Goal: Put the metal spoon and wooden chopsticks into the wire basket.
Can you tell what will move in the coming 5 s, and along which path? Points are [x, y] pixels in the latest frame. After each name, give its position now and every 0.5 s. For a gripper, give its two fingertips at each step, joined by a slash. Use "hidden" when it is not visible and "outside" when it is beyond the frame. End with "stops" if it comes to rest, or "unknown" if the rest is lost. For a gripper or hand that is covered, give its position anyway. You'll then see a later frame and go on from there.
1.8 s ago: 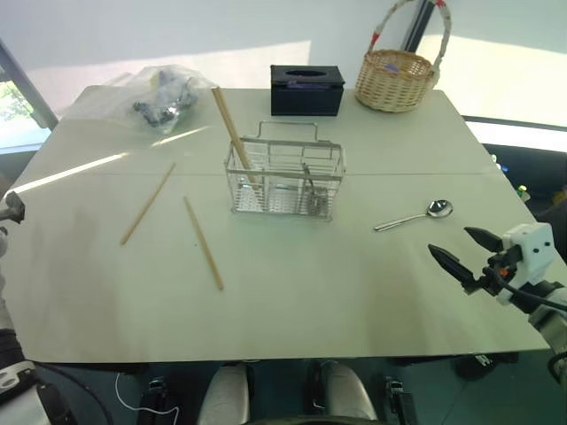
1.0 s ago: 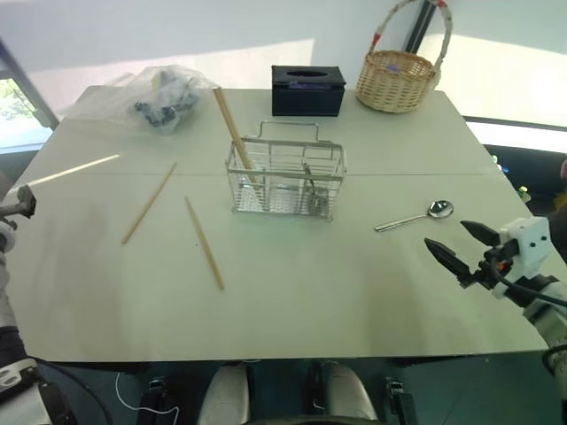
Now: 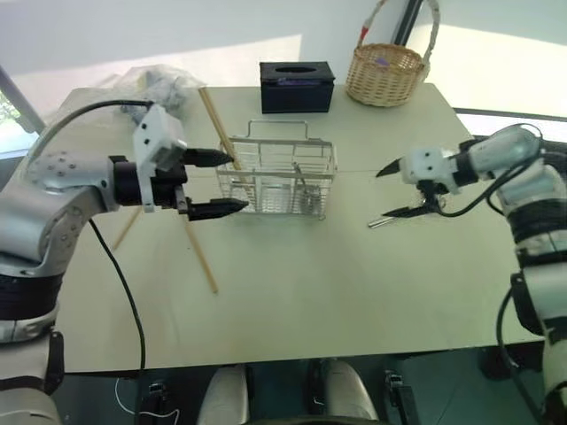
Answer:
metal spoon: [410, 212] [406, 210] [406, 211] [406, 212] [406, 214] [403, 210] [408, 166] [361, 81] [307, 121] [302, 159] [304, 174]
left gripper: [235, 158]/[250, 204] [243, 174]/[253, 219] [238, 172]/[250, 217] [234, 170]/[247, 216] [230, 166]/[245, 212] [226, 156]/[244, 201] [217, 132]/[239, 173] [219, 122]/[241, 161] [218, 120]/[239, 160] [201, 108]/[227, 146] [146, 130]/[180, 151]
right gripper: [375, 176]/[381, 215] [378, 197]/[384, 230] [377, 201]/[381, 227] [376, 206]/[378, 225] [376, 212]/[376, 222] [373, 207]/[372, 214] [391, 146]/[388, 154] [366, 31]/[361, 39] [309, 86]/[305, 92] [347, 43]/[326, 60] [358, 98]/[340, 128]

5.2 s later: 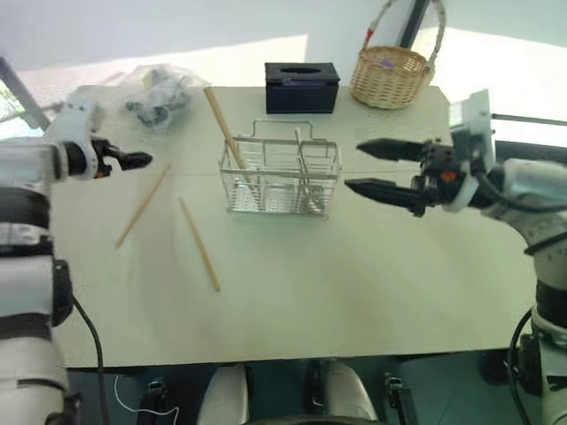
wooden chopstick: [143, 205] [143, 205] [143, 205] [138, 190] [165, 34] [236, 71] [236, 108] [236, 131] stops
left gripper: [113, 148]/[152, 158] [127, 188]/[163, 198] [138, 198]/[150, 200] [137, 183]/[144, 185] [148, 0]/[156, 0] [234, 50]/[240, 50] [232, 69]/[254, 71] [199, 81]/[234, 87] [136, 132]/[171, 143] [163, 198]/[198, 200] [174, 212]/[203, 209]
right gripper: [355, 147]/[344, 182] [358, 195]/[349, 233] [364, 185]/[353, 223] [368, 179]/[356, 215] [369, 181]/[355, 214] [369, 178]/[353, 210] [373, 170]/[356, 200] [373, 162]/[355, 191] [359, 167]/[342, 196] [353, 187]/[339, 218] [356, 209]/[346, 243]

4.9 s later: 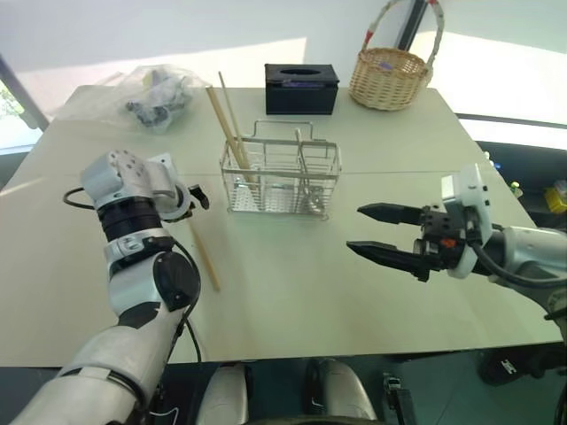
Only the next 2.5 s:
wooden chopstick: [199, 244] [196, 248] [132, 205] [157, 51] [229, 62] [246, 121]
left gripper: [173, 212]/[207, 209] [178, 209]/[185, 208] [105, 172]/[112, 170] outside [237, 15]/[245, 17] [239, 55]/[273, 61]
right gripper: [356, 210]/[346, 243] [356, 207]/[346, 242] [357, 188]/[346, 222] [378, 149]/[358, 179] [389, 133]/[366, 162] [384, 142]/[363, 171]

